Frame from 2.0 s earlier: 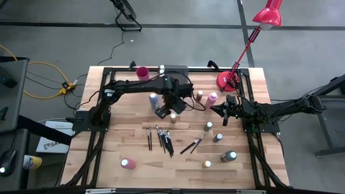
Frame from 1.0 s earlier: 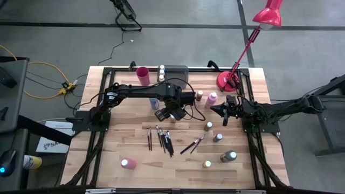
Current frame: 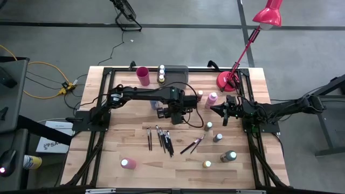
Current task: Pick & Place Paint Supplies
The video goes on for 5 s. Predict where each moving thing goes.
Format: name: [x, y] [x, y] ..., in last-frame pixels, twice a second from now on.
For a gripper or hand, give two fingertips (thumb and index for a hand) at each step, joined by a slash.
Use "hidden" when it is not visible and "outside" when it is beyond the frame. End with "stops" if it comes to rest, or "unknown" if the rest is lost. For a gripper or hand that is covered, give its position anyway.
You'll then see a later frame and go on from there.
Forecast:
hand on the right: outside outside outside outside outside outside [176, 186]/[180, 172] [176, 178]/[178, 165] [175, 174]/[177, 161] stops
robot's left gripper: [179, 115]/[171, 116] [178, 115]/[170, 116] [177, 116]/[171, 117] [176, 117]/[172, 118] [176, 102]/[173, 105] [172, 76]/[171, 79] [170, 66]/[169, 70] [168, 68]/[168, 72] stops

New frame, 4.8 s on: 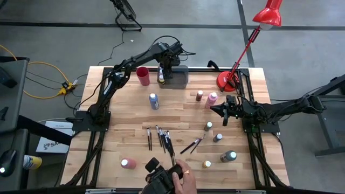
hand on the right: [175, 174]/[176, 161] [175, 175]/[177, 161] [174, 183]/[178, 168] outside outside outside outside outside outside outside outside
robot's left gripper: [166, 67]/[167, 71] [166, 65]/[167, 72] [170, 57]/[170, 65] [186, 65]/[183, 72] [182, 78]/[180, 84] [156, 90]/[155, 96] [140, 98]/[140, 103] [139, 108]/[139, 113] stops

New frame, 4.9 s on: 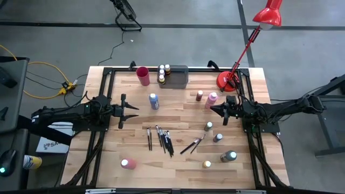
robot's right gripper: [210, 108]/[210, 108] [212, 120]/[212, 120] [215, 140]/[215, 140] [210, 164]/[210, 164] [211, 177]/[211, 177] [210, 177]/[210, 175] [211, 177]/[208, 168] [211, 169]/[207, 161] [210, 168]/[206, 161] [208, 167]/[205, 163] [191, 151]/[191, 146]

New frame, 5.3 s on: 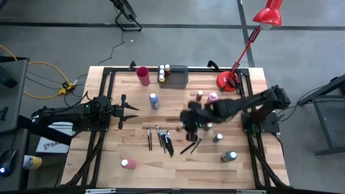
small yellow paint bottle: [180, 128] [179, 96] [177, 77] [172, 75] [167, 73] stops
hand on the left: outside outside outside outside [171, 186]/[174, 182] [170, 185]/[173, 180] [171, 183]/[173, 179] [174, 188]/[178, 185] [177, 193]/[182, 191] outside outside
robot's right gripper: [181, 126]/[182, 122] [179, 87]/[181, 83] [175, 75]/[177, 72] [169, 72]/[171, 69] [167, 74]/[169, 71] [165, 76]/[168, 73] [166, 73]/[169, 70] [166, 74]/[170, 70] [176, 84]/[180, 79] [193, 96]/[197, 90] [197, 96]/[201, 91]

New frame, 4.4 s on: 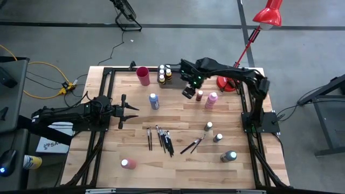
small dark red paint bottle: [199, 96] [199, 96] [199, 96] hidden hidden [179, 79] [171, 80] [168, 80] hidden hidden [167, 80]
robot's right gripper: [190, 94]/[194, 89] [196, 94]/[201, 89] [197, 96]/[201, 91] [199, 96]/[201, 93] [197, 92]/[199, 89] [183, 80]/[184, 77] [173, 80]/[175, 77] [171, 80]/[172, 76] [169, 83]/[170, 79] [167, 83]/[169, 79] [170, 83]/[172, 79]

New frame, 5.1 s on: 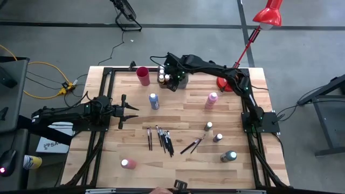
hand on the left: [167, 193]/[172, 192] outside outside outside outside outside outside outside outside [175, 181]/[180, 176] [170, 173]/[176, 169]
robot's right gripper: [171, 84]/[173, 80] [186, 102]/[189, 95] [201, 120]/[207, 114] [206, 125]/[214, 122] [206, 126]/[214, 123] [207, 126]/[212, 124] [198, 121]/[201, 119] [184, 95]/[187, 93] [181, 73]/[183, 70] [178, 70]/[180, 67] [176, 71]/[178, 68]

